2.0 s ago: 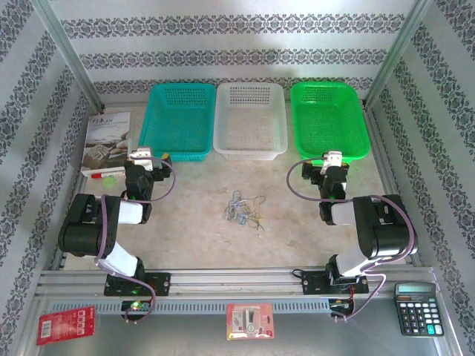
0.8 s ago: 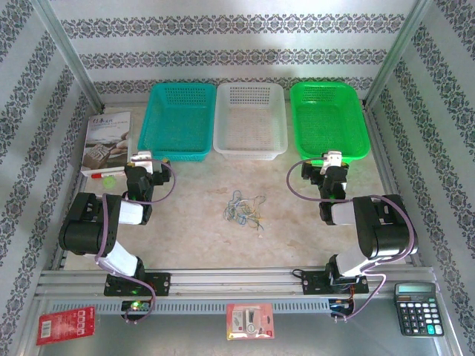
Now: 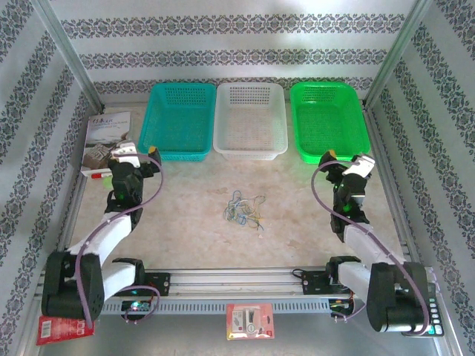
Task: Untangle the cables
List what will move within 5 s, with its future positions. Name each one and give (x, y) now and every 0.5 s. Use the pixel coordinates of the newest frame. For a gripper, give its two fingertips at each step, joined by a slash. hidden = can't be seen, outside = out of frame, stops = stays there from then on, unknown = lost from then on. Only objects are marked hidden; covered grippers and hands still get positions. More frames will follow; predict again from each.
robot's left gripper: (122, 153)/(151, 149) (140, 158)/(165, 150) (172, 173)/(197, 169) (180, 184)/(204, 181) (179, 184)/(204, 181) (181, 185)/(205, 182) (182, 185)/(206, 182) (184, 184)/(208, 181) (185, 183)/(209, 181) (186, 182)/(210, 180) (189, 179)/(212, 177)
robot's right gripper: (332, 152)/(356, 163) (312, 154)/(326, 162) (270, 184)/(281, 188) (253, 193)/(263, 195) (250, 192)/(258, 194) (247, 188)/(254, 191) (259, 186)/(268, 190) (262, 190)/(268, 193) (258, 190)/(263, 192) (259, 185)/(260, 185) (260, 175)/(261, 175)

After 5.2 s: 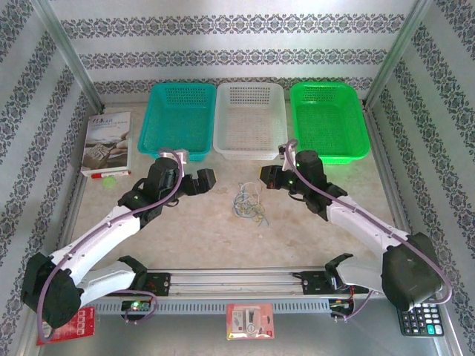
white cable: (250, 196) (243, 193) (239, 193) (239, 192) (238, 189) (238, 187) (236, 190) stops
blue cable: (247, 206) (246, 203) (244, 203) (243, 202) (241, 202) (238, 201) (235, 202) stops
yellow cable: (254, 210) (251, 203) (248, 201) (247, 200) (246, 199) (245, 198) (242, 198) stops
robot's left gripper: (190, 178)/(213, 175) (196, 178)/(218, 175) (209, 179)/(224, 177) (216, 183)/(229, 182) (220, 186)/(233, 185) (220, 189)/(232, 188) (213, 179)/(229, 179) (228, 165)/(241, 158) (237, 161)/(246, 150) (240, 163)/(247, 153) (242, 163)/(245, 158)
robot's right gripper: (259, 171)/(259, 171) (251, 171)/(251, 170) (249, 173)/(249, 173) (245, 177)/(245, 177) (241, 165)/(241, 165) (238, 157)/(238, 157) (242, 167)/(242, 167) (243, 170)/(243, 170) stops

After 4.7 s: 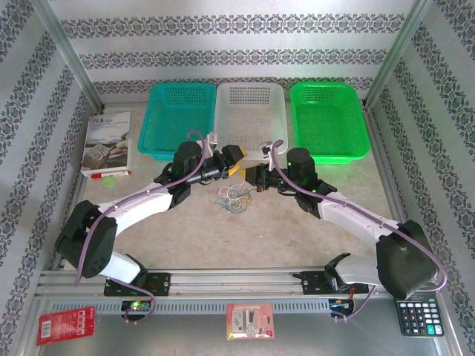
white cable: (234, 193) (234, 193) (235, 191) (238, 182) (239, 176) (238, 181) (236, 188) (235, 190) (234, 190) (231, 190) (230, 190)
blue cable: (234, 202) (234, 202) (235, 201) (238, 197) (239, 192) (238, 192) (236, 197) (236, 197) (237, 196) stops
robot's left gripper: (241, 162)/(247, 154) (242, 163)/(244, 159) (244, 161)/(244, 160) (243, 154)/(243, 154) (241, 147)/(242, 146) (240, 152)/(240, 152) (237, 165)/(237, 165) (237, 166)/(237, 166) (237, 167)/(238, 167) (234, 171)/(234, 171) (232, 172)/(232, 172)
robot's right gripper: (241, 172)/(241, 171) (241, 171)/(241, 171) (242, 173)/(243, 173) (239, 181)/(247, 179) (242, 189)/(250, 188) (249, 182)/(257, 181) (253, 173)/(261, 173) (240, 172)/(247, 170) (239, 167)/(239, 167) (250, 157)/(251, 157) (246, 163)/(254, 161)

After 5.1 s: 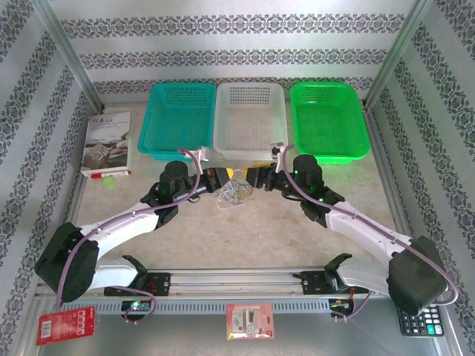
white cable: (230, 190) (230, 189) (230, 188) (231, 187) (230, 187) (228, 188) (228, 186) (229, 184) (232, 176) stops
robot's left gripper: (232, 172)/(232, 172) (233, 170)/(233, 170) (233, 169)/(233, 169) (232, 169)/(232, 169) (230, 168)/(230, 168) (230, 168)/(230, 168) (230, 168)/(230, 168) (228, 172)/(229, 172) (213, 171)/(226, 173) (210, 167)/(223, 164) (220, 169)/(233, 166)
robot's right gripper: (244, 170)/(253, 167) (240, 178)/(249, 175) (236, 168)/(244, 166) (241, 160)/(242, 160) (251, 155)/(259, 158) (237, 163)/(244, 172) (230, 157)/(233, 164) (229, 154)/(229, 154) (233, 146)/(233, 146) (238, 149)/(238, 149) (235, 151)/(235, 151)

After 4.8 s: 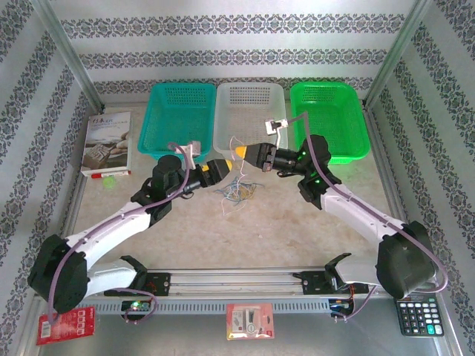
robot's left gripper: (217, 167)/(230, 164) (222, 167)/(234, 165) (228, 167)/(228, 167) (225, 178)/(228, 178) (220, 191)/(226, 190) (210, 185)/(221, 182) (217, 165)/(229, 164) (227, 162)/(227, 162) (212, 154)/(212, 154) (208, 170)/(223, 170) (203, 176)/(218, 169)
robot's right gripper: (236, 150)/(236, 150) (230, 156)/(230, 156) (228, 157)/(228, 157) (229, 157)/(229, 157) (232, 154)/(232, 154) (233, 154)/(233, 154) (230, 156)/(230, 156) (228, 158)/(228, 158) (234, 161)/(234, 161) stops

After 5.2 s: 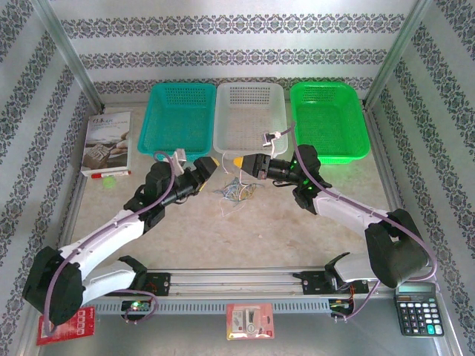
white cable: (233, 182) (233, 181) (234, 180) (233, 182) (232, 184) (231, 186) (231, 187) (229, 184) (216, 182) (218, 171) (220, 159)
yellow cable: (243, 191) (243, 191) (243, 191) (243, 192) (243, 192) (242, 193) (241, 194) (241, 194) (240, 194) (231, 190) (222, 186)
robot's left gripper: (208, 176)/(218, 163) (227, 169)/(226, 151) (227, 170)/(224, 150) (229, 166)/(225, 145) (228, 157)/(225, 143) (225, 157)/(223, 148) (224, 153)/(223, 149) (217, 143)/(217, 142) (219, 136)/(219, 136) (222, 110)/(222, 110) (206, 80)/(206, 80)
robot's right gripper: (234, 161)/(234, 161) (232, 159)/(232, 159) (235, 156)/(235, 156) (232, 155)/(233, 155) (227, 164)/(227, 164) (228, 170)/(228, 170) (226, 173)/(226, 173) (226, 174)/(226, 174) (225, 178)/(225, 178) (223, 179)/(226, 180) (231, 183)/(234, 185)

